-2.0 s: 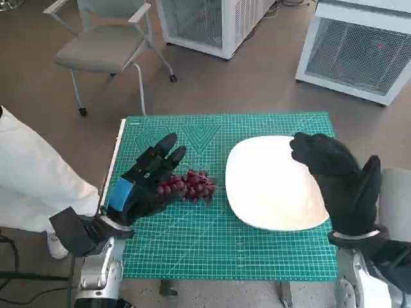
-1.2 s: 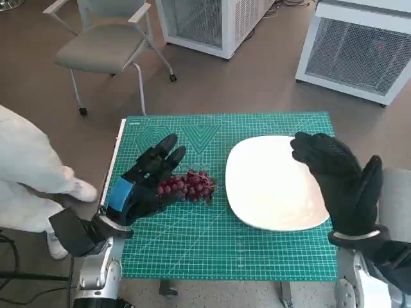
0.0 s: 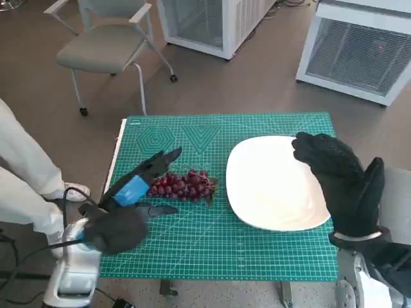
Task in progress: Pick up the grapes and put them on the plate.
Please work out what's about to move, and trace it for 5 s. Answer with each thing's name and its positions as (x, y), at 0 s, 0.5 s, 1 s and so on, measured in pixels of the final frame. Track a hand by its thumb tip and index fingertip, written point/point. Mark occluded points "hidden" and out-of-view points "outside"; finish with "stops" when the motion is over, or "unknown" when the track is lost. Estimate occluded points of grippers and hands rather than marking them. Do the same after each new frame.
bunch of red grapes: (183, 187) (183, 187) (183, 187) (183, 187) (176, 187) (176, 187) (175, 187) (174, 186) (170, 186) (170, 183) (175, 166)
left black-gloved robot hand: (177, 210)/(180, 149) (184, 214)/(189, 152) (195, 209)/(200, 153) (196, 202)/(205, 155) (193, 201)/(204, 163) (192, 201)/(203, 165) (191, 200)/(202, 165) (189, 199)/(201, 165) (187, 197)/(200, 168) (188, 192)/(200, 165) (195, 173)/(207, 147)
right black-gloved robot hand: (379, 159)/(299, 134) (380, 160)/(300, 136) (381, 161)/(302, 136) (382, 161)/(302, 136) (383, 161)/(304, 135) (384, 162)/(305, 136) (386, 163)/(306, 136) (387, 162)/(307, 136) (387, 161)/(308, 135) (389, 161)/(308, 134) (392, 161)/(310, 133)
bare human hand: outside outside outside outside outside (11, 110)/(18, 118) (13, 109)/(21, 115) (15, 106)/(25, 111) stops

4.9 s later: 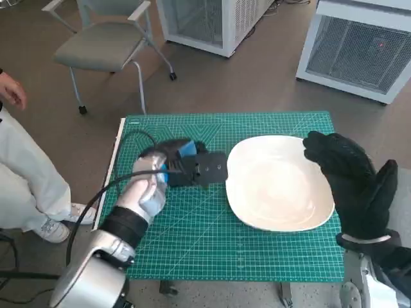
bunch of red grapes: (173, 169) (180, 154) (189, 146) (217, 150) (253, 153) (266, 160) (273, 168) (277, 181) (283, 197) (284, 200) (284, 200)
left black-gloved robot hand: (194, 176)/(205, 150) (201, 164)/(214, 135) (210, 158)/(223, 128) (239, 161)/(251, 132) (277, 164)/(291, 136) (290, 170)/(305, 142) (295, 176)/(308, 148) (294, 184)/(309, 152) (296, 190)/(312, 142) (293, 187)/(310, 131) (264, 178)/(265, 122)
right black-gloved robot hand: (392, 161)/(310, 133) (392, 161)/(310, 133) (393, 163)/(311, 134) (399, 167)/(316, 136) (406, 172)/(323, 138) (409, 179)/(330, 142) (410, 182)/(334, 144) (410, 181)/(333, 144) (410, 180)/(332, 144) (410, 180)/(333, 144) (410, 174)/(328, 140)

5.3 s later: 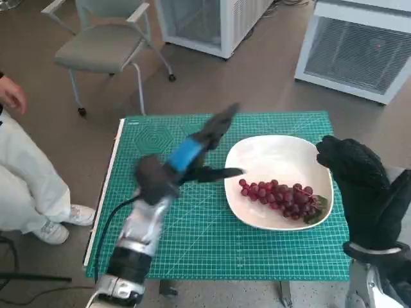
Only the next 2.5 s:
left black-gloved robot hand: (243, 171)/(232, 117) (217, 173)/(208, 123) (190, 176)/(184, 129) (182, 180)/(178, 134) (185, 185)/(184, 139) (188, 187)/(187, 140)
right black-gloved robot hand: (409, 170)/(325, 138) (404, 166)/(321, 135) (398, 161)/(317, 132) stops

